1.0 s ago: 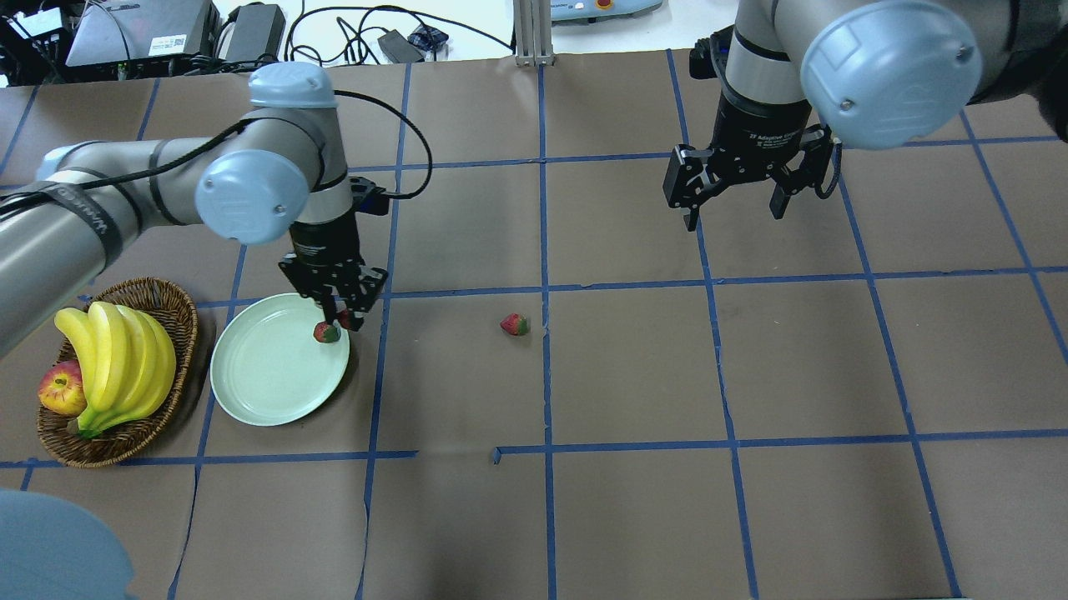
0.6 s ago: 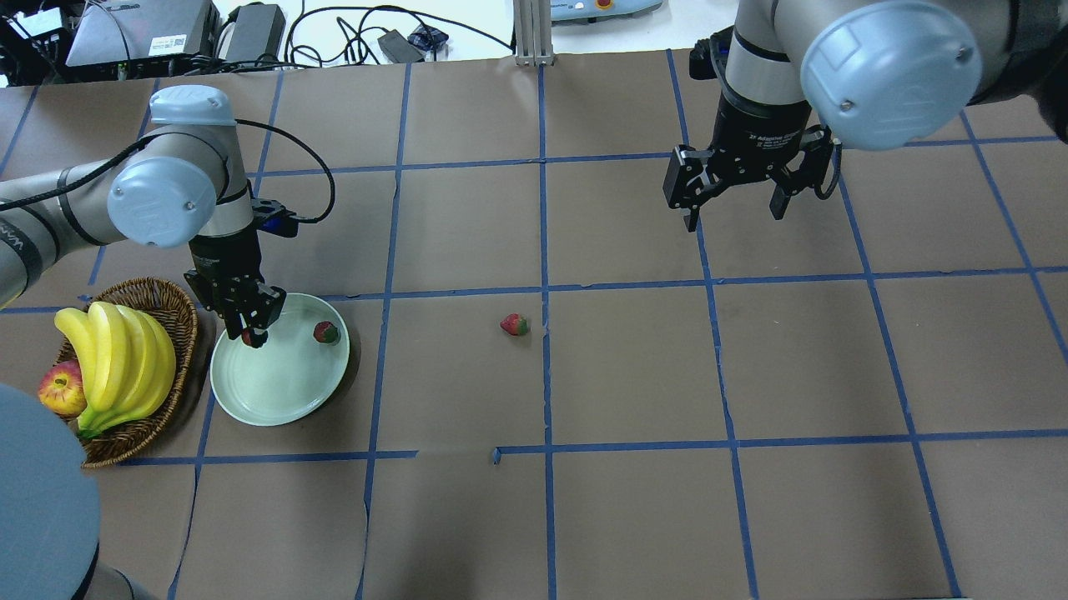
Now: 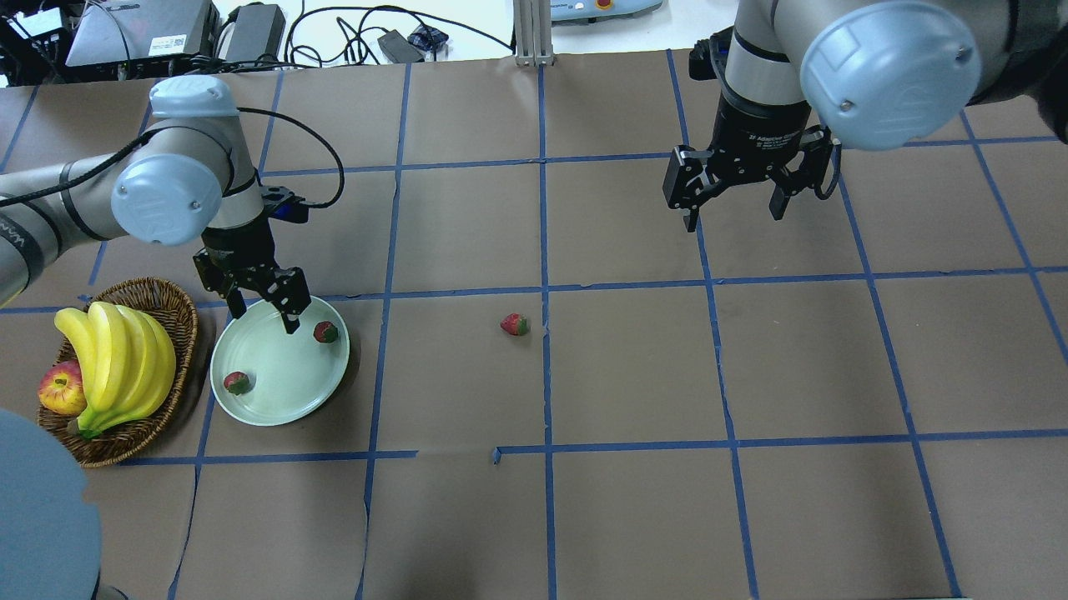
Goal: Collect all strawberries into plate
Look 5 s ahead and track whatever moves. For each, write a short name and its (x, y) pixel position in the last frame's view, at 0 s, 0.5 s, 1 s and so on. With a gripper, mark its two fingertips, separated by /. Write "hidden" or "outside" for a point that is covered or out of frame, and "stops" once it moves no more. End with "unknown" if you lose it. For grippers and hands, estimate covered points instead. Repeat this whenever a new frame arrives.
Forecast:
red strawberry: (514, 325) (514, 325) (514, 325) (514, 325) (506, 322) (493, 317) (468, 311) (378, 318) (309, 329) (309, 324) (309, 319)
robot's left gripper: (245, 317)/(294, 330) (344, 290)/(398, 286) (443, 307)/(495, 290) (489, 319)/(536, 299) (502, 327)/(533, 314) (498, 327)/(518, 319) (452, 306)/(475, 302) (354, 304)/(377, 305) (283, 331)/(305, 335) (254, 323)/(290, 329) (247, 265)/(312, 269)

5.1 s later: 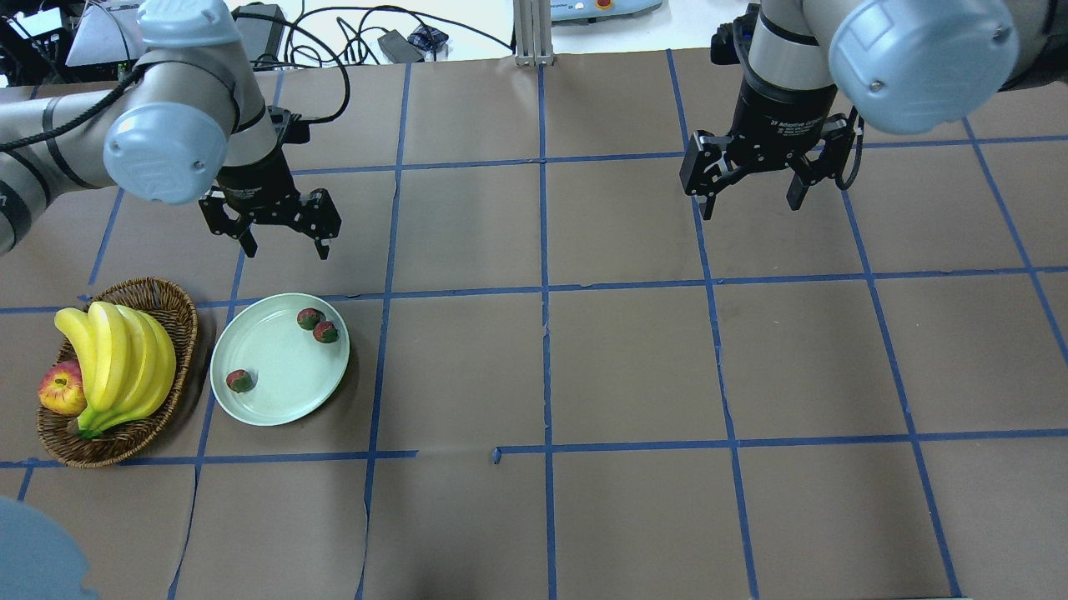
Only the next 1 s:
robot's left gripper: (256, 254)/(322, 256) (288, 233)/(363, 231) (287, 256)/(369, 256)

